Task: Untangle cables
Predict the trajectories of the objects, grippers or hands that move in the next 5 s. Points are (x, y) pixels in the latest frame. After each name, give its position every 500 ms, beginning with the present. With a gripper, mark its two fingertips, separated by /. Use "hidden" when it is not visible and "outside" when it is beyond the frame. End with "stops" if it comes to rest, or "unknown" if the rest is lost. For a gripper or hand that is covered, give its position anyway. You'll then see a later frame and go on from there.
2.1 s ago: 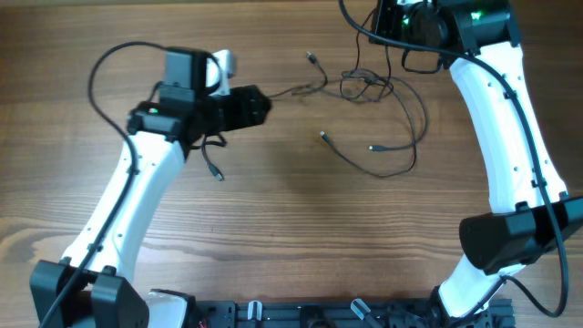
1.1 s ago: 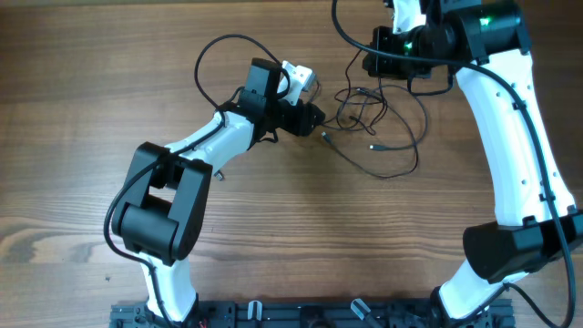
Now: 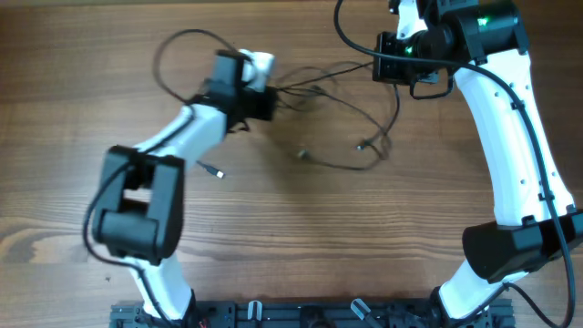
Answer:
thin black cable with silver plug: (335, 80) (420, 93) (419, 117) (410, 127) (410, 125) (410, 124) (406, 122) (399, 119) (398, 118) (392, 107) (393, 105)
thick black USB cable: (305, 114) (272, 112) (274, 121) (278, 126) (279, 126) (280, 126) (281, 127) (281, 129) (306, 127) (332, 133) (348, 135)
thin black cable with small plugs: (342, 129) (300, 129) (308, 139) (317, 144) (317, 144) (317, 144) (317, 146) (317, 149) (333, 152) (346, 159) (350, 160)
robot's left gripper: (274, 98)/(274, 98) (217, 97)/(217, 97) (217, 100)/(217, 100) (233, 94)/(234, 94) (219, 90)/(220, 90) (246, 98)/(247, 98) (246, 98)/(247, 98) (245, 98)/(247, 98) (240, 109)/(262, 106) (268, 131)/(290, 133) (318, 134)/(337, 142)
robot's right gripper: (378, 70)/(379, 70) (480, 73)/(481, 74) (536, 93)/(538, 94) (386, 79)/(421, 78) (329, 121)/(358, 133) (318, 122)/(344, 134) (325, 120)/(337, 126) (330, 131)/(330, 131) (388, 54)/(389, 54) (401, 31)/(402, 31) (392, 31)/(392, 31)

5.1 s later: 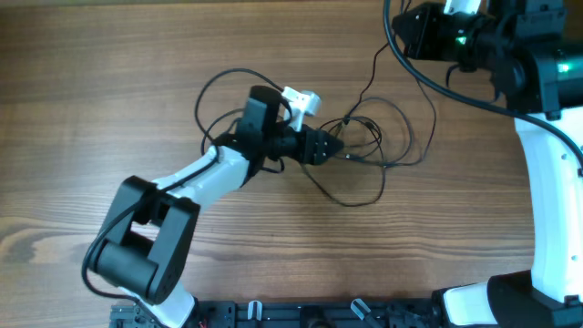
thin black cable with silver plug: (394, 105) (390, 105) (389, 105) (388, 105) (407, 109) (454, 119) (500, 129) (528, 140) (526, 153) (524, 166) (516, 155)
thick black USB cable: (351, 135) (342, 135) (341, 135) (351, 135) (343, 134) (323, 131) (303, 129) (291, 128) stops
thin black cable with small plugs: (351, 160) (348, 160) (348, 160) (349, 160) (339, 158) (313, 151) (287, 145) (271, 141) stops
robot's left gripper: (326, 140)/(345, 147) (300, 113)/(301, 113) (281, 110)/(310, 109) (316, 131)/(331, 140) (328, 142)/(336, 152) (253, 124)/(253, 124) (230, 131)/(263, 123) (255, 121)/(291, 121) (268, 123)/(304, 126) stops
robot's right gripper: (395, 20)/(396, 20) (397, 28)/(397, 28) (397, 34)/(398, 34) (397, 40)/(398, 40) (397, 40)/(398, 40) (427, 62)/(428, 62) (508, 36)/(508, 37) outside outside outside outside

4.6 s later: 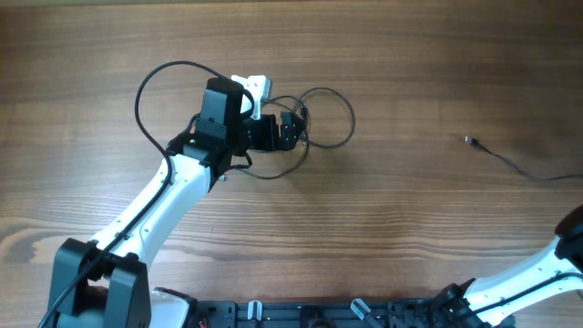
thin black cable with silver plug: (524, 169) (515, 151) (537, 49) (541, 130) (545, 187) (549, 202) (552, 207) stops
thick black USB cable: (291, 128) (291, 128) (291, 128) (291, 128) (291, 128) (291, 128) (291, 128) (290, 128) (283, 128) (273, 128) (273, 128)
robot's left gripper: (268, 123)/(305, 126) (268, 123)/(305, 126) (268, 123)/(305, 126) (272, 124)/(308, 127) (274, 125)/(310, 128) (274, 125)/(310, 128) (274, 125)/(310, 128) (272, 124)/(308, 127) (192, 110)/(233, 98) (145, 142)/(182, 114) (142, 150)/(176, 117)
robot's right gripper: outside outside outside outside outside outside outside outside (462, 64)/(501, 77) (308, 101)/(348, 81) (269, 140)/(301, 120)

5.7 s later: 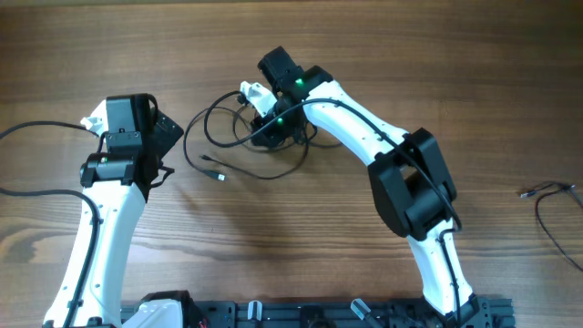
thick black USB cable: (273, 129) (335, 118) (361, 113) (364, 111) (369, 108) (384, 98) (398, 89) (437, 94) (462, 126) (420, 112) (463, 86)
thin black cable with small plugs: (271, 141) (346, 117) (369, 105) (359, 100) (343, 94) (302, 88) (261, 82) (229, 91) (223, 112) (240, 130) (244, 147)
robot's left gripper: (131, 161)/(163, 126) (167, 157)/(199, 125) (262, 118)/(293, 112) (344, 143)/(358, 166) (344, 119)/(370, 149) (330, 118)/(330, 118) (224, 83)/(224, 83) (103, 72)/(103, 72) (116, 76)/(117, 76) (213, 74)/(220, 73) (265, 97)/(308, 104)
robot's right gripper: (253, 144)/(256, 142) (342, 36)/(342, 36) (386, 31)/(386, 31) (367, 36)/(368, 36) (350, 51)/(350, 51) (350, 56)/(351, 56) (446, 37)/(447, 37) outside (561, 65)/(561, 66) (400, 53)/(401, 53) (547, 7)/(548, 8)

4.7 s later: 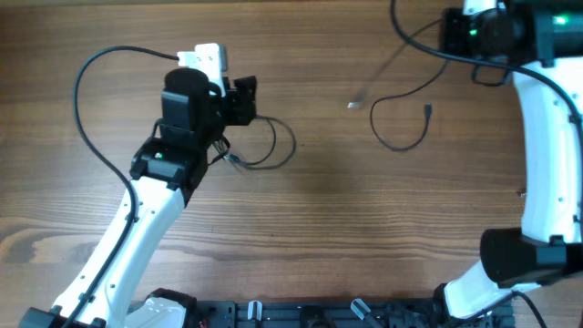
thick black USB cable: (405, 98) (501, 77) (567, 159) (567, 159) (567, 159) (563, 152) (560, 146) (558, 140) stops
thin black cable with small plugs: (255, 144) (237, 149) (237, 149) (237, 149) (237, 149) (237, 149) (237, 149) (237, 149) (237, 149) (242, 149) (257, 141)
robot's left gripper: (230, 80)/(255, 80) (288, 113)/(331, 125) (301, 122)/(342, 137) (303, 125)/(344, 141) (302, 126)/(342, 141) (270, 120)/(316, 129) (125, 137)/(168, 107) (106, 154)/(141, 116) (66, 183)/(91, 137) (103, 128)/(140, 108) (104, 126)/(136, 109)
robot's right gripper: (451, 34)/(452, 34) outside outside outside outside outside (415, 50)/(462, 42) (262, 132)/(290, 107) (200, 182)/(218, 153) (201, 185)/(216, 161) (222, 155)/(223, 154)

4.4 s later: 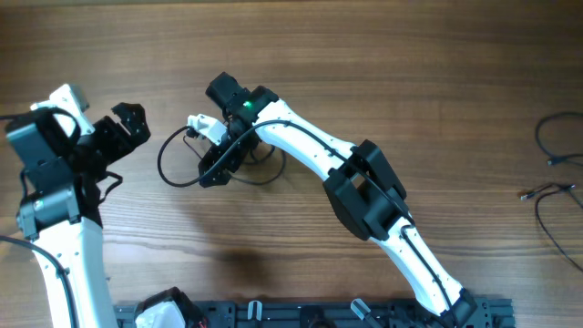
thin black cable with small plugs: (239, 150) (254, 143) (274, 133) (299, 124) (298, 122) (296, 120) (293, 118) (409, 70) (529, 65) (575, 75) (571, 75)
robot's left gripper: (103, 133)/(142, 109) (102, 127)/(134, 109) (135, 122)/(167, 113) (182, 122)/(215, 120) (200, 118)/(235, 122) (198, 120)/(234, 124) (199, 123)/(234, 126) (202, 120)/(237, 125) (265, 139)/(302, 156) (277, 151)/(315, 163) (273, 145)/(313, 157)
robot's right gripper: (201, 187)/(217, 161) (214, 164)/(215, 162) (295, 122)/(300, 119) (312, 120)/(331, 108) (316, 112)/(335, 98) (318, 113)/(335, 102) (331, 110)/(332, 109) (410, 23)/(410, 23) outside outside outside

